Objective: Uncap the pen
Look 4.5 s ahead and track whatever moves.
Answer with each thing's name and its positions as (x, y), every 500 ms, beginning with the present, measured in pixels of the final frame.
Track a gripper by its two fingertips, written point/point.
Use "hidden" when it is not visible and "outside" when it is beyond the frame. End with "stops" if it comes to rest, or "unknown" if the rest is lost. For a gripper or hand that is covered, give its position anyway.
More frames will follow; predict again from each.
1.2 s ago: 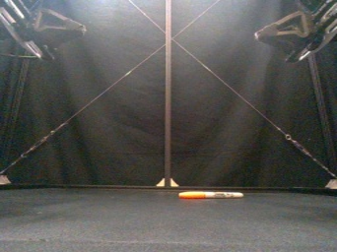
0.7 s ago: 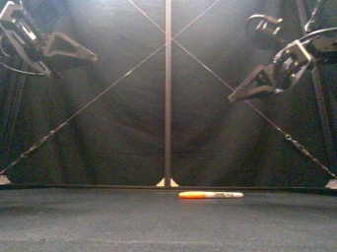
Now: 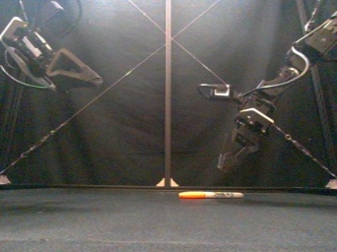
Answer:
grey marker pen body: (215, 195) (215, 195) (216, 195) (193, 150) (172, 113) (167, 106) (166, 102) (170, 101) (180, 98) (186, 97)
orange pen cap: (190, 195) (190, 195) (189, 194) (163, 146) (143, 105) (139, 97) (137, 93) (133, 92) (122, 89) (115, 87)
robot's left gripper: (86, 75)/(86, 75) (86, 75)/(86, 75) (86, 75)/(86, 75) (97, 82)/(90, 65) (112, 91)/(109, 70) (124, 99)/(125, 79) (127, 94)/(128, 81) (125, 91)/(126, 81) (111, 86)/(111, 76) (103, 81)/(101, 71)
robot's right gripper: (218, 156)/(214, 156) (221, 182)/(219, 179) (225, 186)/(224, 185) (205, 142)/(203, 143) (186, 106)/(185, 110) (181, 97)/(180, 101) (180, 96)/(179, 99) (182, 91)/(181, 95) (197, 90)/(195, 94) (204, 88)/(202, 92)

